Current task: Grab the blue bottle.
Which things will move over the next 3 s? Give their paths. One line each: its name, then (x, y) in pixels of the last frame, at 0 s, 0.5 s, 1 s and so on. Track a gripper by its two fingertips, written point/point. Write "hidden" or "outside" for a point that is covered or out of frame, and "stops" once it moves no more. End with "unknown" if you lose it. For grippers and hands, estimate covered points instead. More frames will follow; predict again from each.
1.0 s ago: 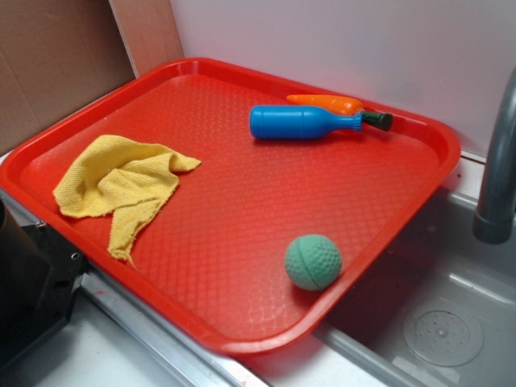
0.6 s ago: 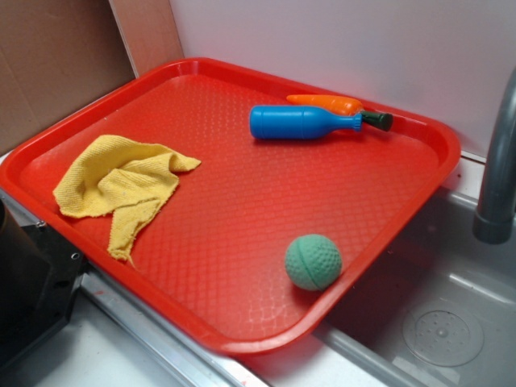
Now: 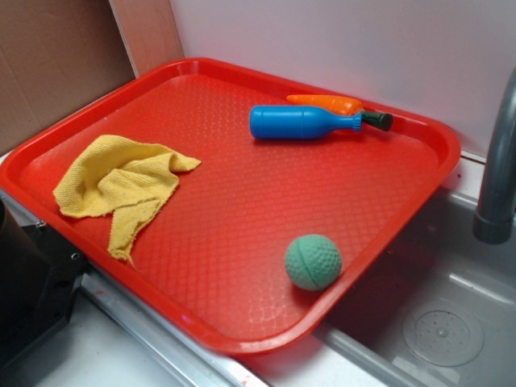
blue toy bottle: (298, 122) (298, 122) (298, 122) (299, 122) (303, 126) (298, 112) (271, 74)
robot's right gripper: outside (167, 6)/(187, 29) (239, 60)/(245, 89) (269, 98)/(274, 131) (284, 127)/(289, 158) (283, 131)/(289, 159) (211, 51)/(235, 69)

